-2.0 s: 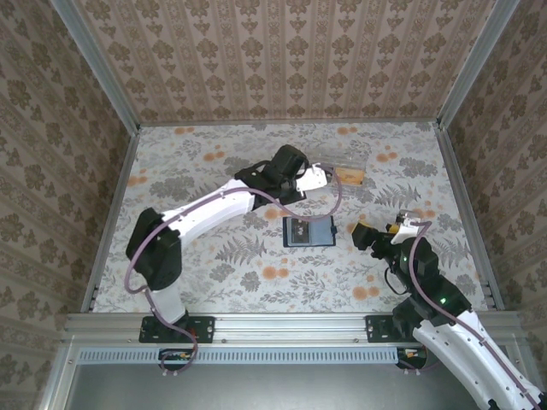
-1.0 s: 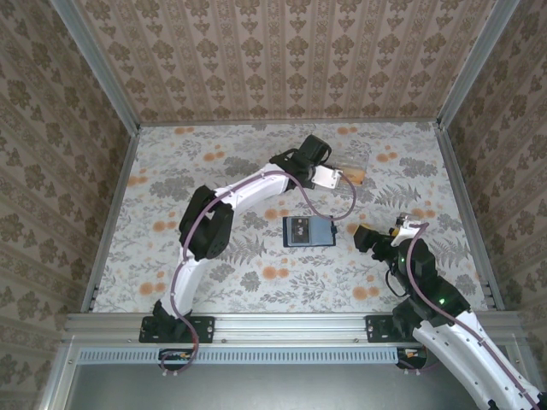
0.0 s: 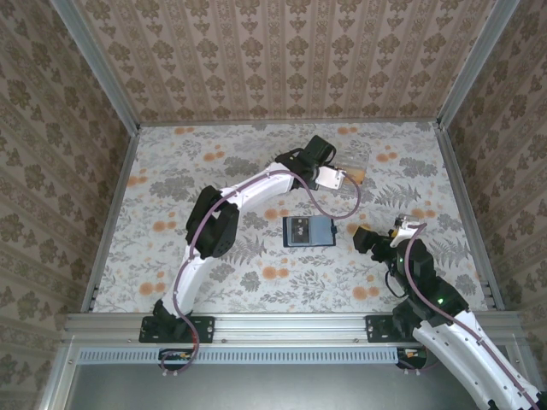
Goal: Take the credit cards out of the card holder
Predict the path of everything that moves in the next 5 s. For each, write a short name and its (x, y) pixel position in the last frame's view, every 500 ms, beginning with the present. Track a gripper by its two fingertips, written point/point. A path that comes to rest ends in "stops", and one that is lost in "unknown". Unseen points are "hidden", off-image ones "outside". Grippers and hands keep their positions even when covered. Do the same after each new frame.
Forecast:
robot's left gripper: (313, 171)/(313, 171) (313, 168)/(313, 168) (314, 171)/(314, 171) (315, 163)/(315, 169) (316, 153)/(315, 162) (301, 140)/(309, 154) (237, 172)/(267, 177) (272, 224)/(275, 223) (288, 232)/(288, 232) stops
robot's right gripper: (360, 227)/(388, 231) (360, 227)/(388, 232) (360, 228)/(388, 232) (360, 228)/(388, 232) (360, 228)/(388, 232) (353, 230)/(382, 233) (331, 225)/(358, 226) (314, 228)/(326, 229) (306, 229)/(314, 231) stops

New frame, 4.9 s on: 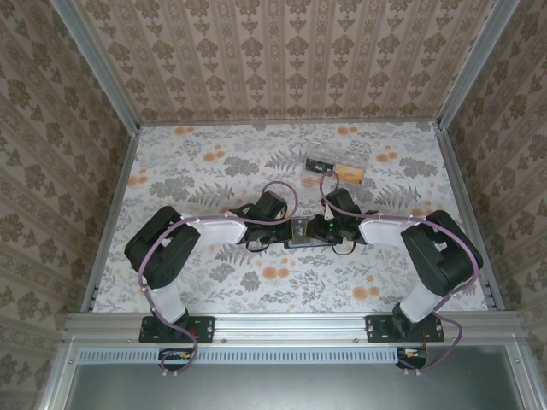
robot's right gripper: (307, 232)/(311, 234) (309, 231)/(310, 231) (308, 227)/(312, 229) (307, 227)/(312, 229) (308, 228)/(313, 230) (309, 229)/(314, 231) (309, 229)/(312, 230) (312, 229)/(312, 229) stops

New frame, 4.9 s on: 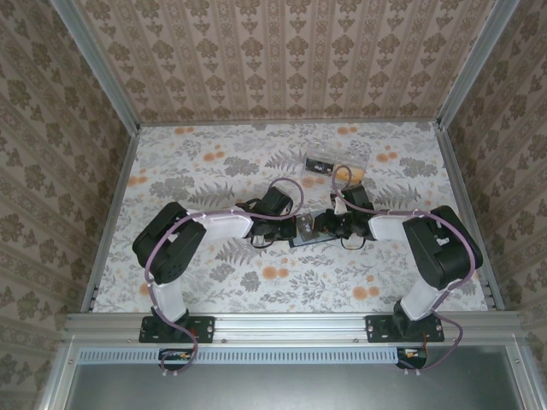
black VIP card: (308, 227) (310, 225) (329, 216) (330, 205) (319, 180) (314, 165) stops
robot's left gripper: (293, 235)/(293, 235) (293, 235)/(293, 235) (293, 235)/(293, 235) (277, 232)/(285, 232) (234, 209)/(258, 210) (226, 217)/(250, 218) (221, 219)/(247, 219) (218, 219)/(244, 217) stops
robot's right gripper: (313, 226)/(316, 228) (319, 225)/(319, 226) (337, 216)/(338, 216) (343, 207)/(344, 207) (326, 181)/(327, 180) (318, 172)/(318, 171) (317, 162)/(317, 162) (325, 164)/(326, 164) (322, 164)/(322, 164) (319, 165)/(319, 164) (319, 167)/(319, 165)

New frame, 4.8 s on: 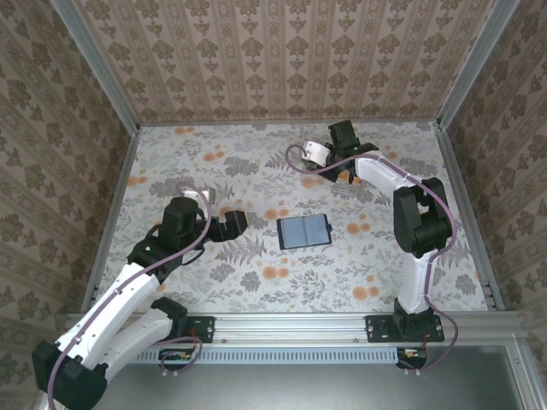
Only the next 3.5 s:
robot's left gripper: (217, 219)/(243, 217) (217, 219)/(243, 216) (216, 219)/(242, 216) (214, 219)/(240, 215) (182, 223)/(212, 213) (150, 205)/(181, 197) (148, 207)/(177, 200) (161, 198)/(190, 196)
robot's right gripper: (318, 166)/(319, 165) (320, 166)/(322, 163) (322, 161)/(325, 156) (321, 156)/(347, 138) (354, 188)/(386, 185) (367, 195)/(398, 196) (369, 190)/(399, 192) (369, 189)/(400, 191)

